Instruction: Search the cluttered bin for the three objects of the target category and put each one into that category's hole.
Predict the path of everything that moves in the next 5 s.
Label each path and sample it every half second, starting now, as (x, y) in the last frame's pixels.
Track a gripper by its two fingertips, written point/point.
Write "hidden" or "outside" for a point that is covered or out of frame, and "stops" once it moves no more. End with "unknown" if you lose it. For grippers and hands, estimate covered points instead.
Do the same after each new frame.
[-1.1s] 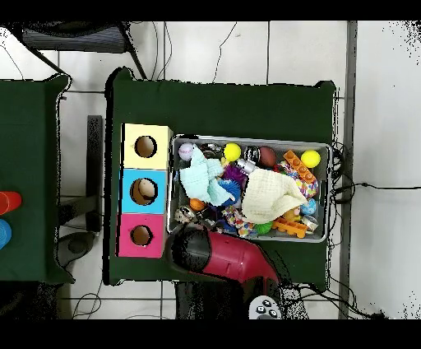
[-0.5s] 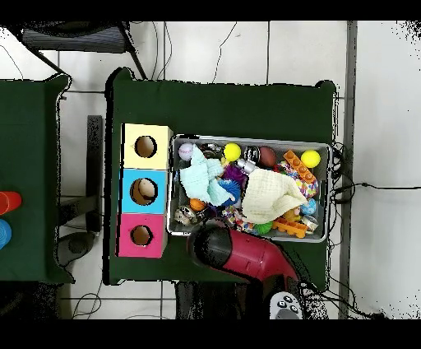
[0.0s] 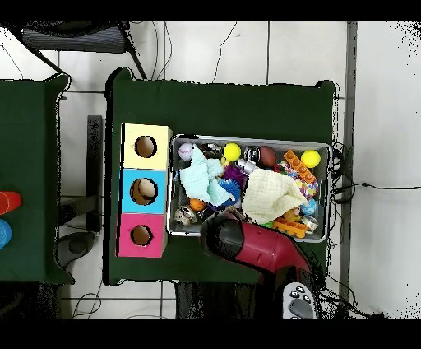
cream cloth: (271, 196) (271, 196) (272, 195) (273, 194) (275, 193) (273, 192) (273, 194) (277, 201) (288, 205) (297, 209) (297, 212)
multicolored polka-dot cloth: (239, 222) (239, 222) (240, 220) (240, 218) (239, 217) (237, 216) (239, 218) hidden hidden (272, 231) (269, 233)
gripper: (230, 217)/(243, 219) (251, 208)/(264, 210) (268, 204)/(281, 207) (265, 199)/(277, 202) (267, 199)/(267, 199) (264, 199)/(264, 199) (269, 207)/(269, 207) (279, 214)/(279, 214) (295, 217)/(295, 217) (304, 224)/(304, 224) (296, 228)/(296, 228)

